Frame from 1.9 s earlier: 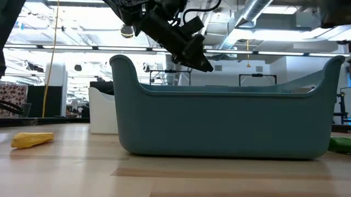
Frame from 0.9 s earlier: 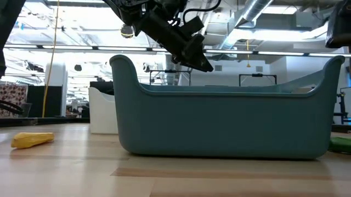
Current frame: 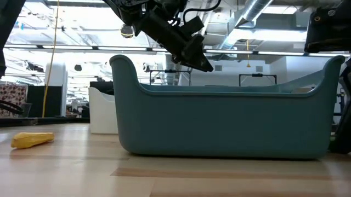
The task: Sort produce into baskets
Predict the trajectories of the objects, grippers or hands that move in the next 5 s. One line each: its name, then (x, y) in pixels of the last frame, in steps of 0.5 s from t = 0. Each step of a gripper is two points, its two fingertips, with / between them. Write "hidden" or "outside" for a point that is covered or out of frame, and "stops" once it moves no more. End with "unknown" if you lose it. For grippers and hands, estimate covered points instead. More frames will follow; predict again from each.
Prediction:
dark green pepper: (340, 144) (297, 90) (256, 41) (251, 54) hidden hidden hidden hidden hidden hidden hidden
yellow squash: (32, 140) (32, 140) (32, 140) (32, 140) (32, 140) (32, 140) (32, 140) (28, 140) (32, 98) (51, 48) (169, 45)
robot's left gripper: (208, 71)/(212, 71) (196, 41)/(198, 40) (159, 24)/(157, 17) (137, 20)/(130, 8) (85, 76)/(81, 66) (44, 117)/(47, 116) (42, 127)/(50, 129) (31, 139)/(38, 142) (38, 139)/(39, 140) (58, 49)/(57, 47) (187, 19)/(188, 16)
robot's right gripper: (342, 150)/(341, 148) (331, 60)/(330, 61) (262, 42)/(262, 42) (253, 65)/(255, 64) (257, 75)/(259, 72) (261, 75)/(262, 73) (266, 73)/(266, 70) (274, 68)/(271, 65) (297, 64)/(292, 61) (316, 60)/(306, 59) outside/(347, 57)

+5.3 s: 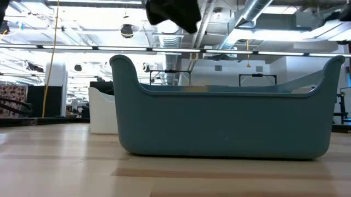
light green cucumber: hidden hidden hidden hidden hidden hidden hidden hidden (253, 17) (180, 29) (166, 48)
robot's left gripper: (193, 34)/(195, 26) (195, 51)/(198, 39) (195, 50)/(198, 39) (195, 50)/(198, 39) (195, 50)/(198, 39) (195, 50)/(198, 39) (195, 50)/(198, 38) (160, 11)/outside (115, 9)/outside outside outside
robot's right gripper: outside outside outside outside outside outside outside outside (245, 0)/(237, 8) (178, 33)/(179, 35) (165, 49)/(167, 51)

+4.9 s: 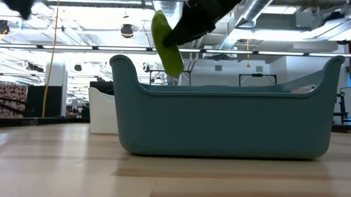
light green cucumber: (167, 44) (162, 61) hidden hidden hidden hidden hidden hidden hidden hidden hidden
robot's left gripper: (23, 20)/(12, 12) outside outside outside outside outside outside outside outside outside outside
robot's right gripper: (166, 45)/(168, 47) (160, 67)/(163, 66) (159, 70)/(164, 69) (164, 74)/(166, 69) (184, 37)/(181, 38) (196, 11)/(193, 16) (196, 23)/(193, 25) (197, 28)/(193, 30) (200, 31)/(195, 32) (206, 36)/(199, 36) (236, 33)/(228, 37)

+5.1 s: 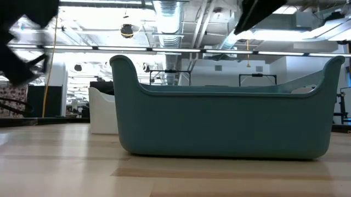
robot's left gripper: outside (115, 46)/(114, 37) (201, 16)/(204, 3) (203, 23)/(205, 6) (206, 35)/(205, 28) (202, 33)/(202, 28) (197, 21)/(195, 16) (156, 1)/outside outside outside outside
robot's right gripper: (243, 31)/(235, 35) (272, 20)/(265, 32) (301, 11)/(289, 29) (345, 4)/(325, 30) outside outside outside outside outside outside outside

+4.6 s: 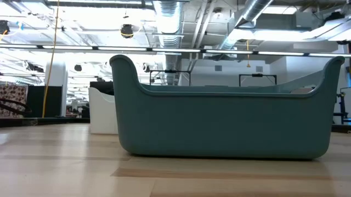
light green chili pepper: hidden (341, 60) (259, 63) (242, 77) (237, 79) hidden hidden hidden hidden hidden hidden
robot's left gripper: outside (101, 4)/outside (90, 25)/(85, 17) (91, 32)/(87, 27) (96, 53)/(94, 49) stops
robot's right gripper: outside (349, 65)/(348, 67) (257, 65)/(257, 66) (238, 79)/(239, 79) (235, 81)/(236, 81) (234, 80)/(237, 82) (269, 83)/(272, 85) (303, 77)/(302, 79) outside outside outside

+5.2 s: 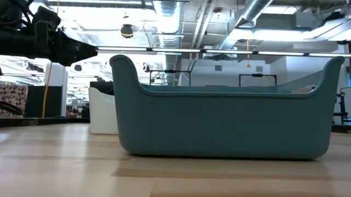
robot's right gripper: outside outside outside (279, 66)/(276, 66) (244, 74)/(243, 73) (248, 78)/(247, 77) (272, 73)/(271, 73) (257, 65)/(256, 66) (264, 72)/(264, 72) (270, 55)/(270, 55) (272, 56)/(271, 57)

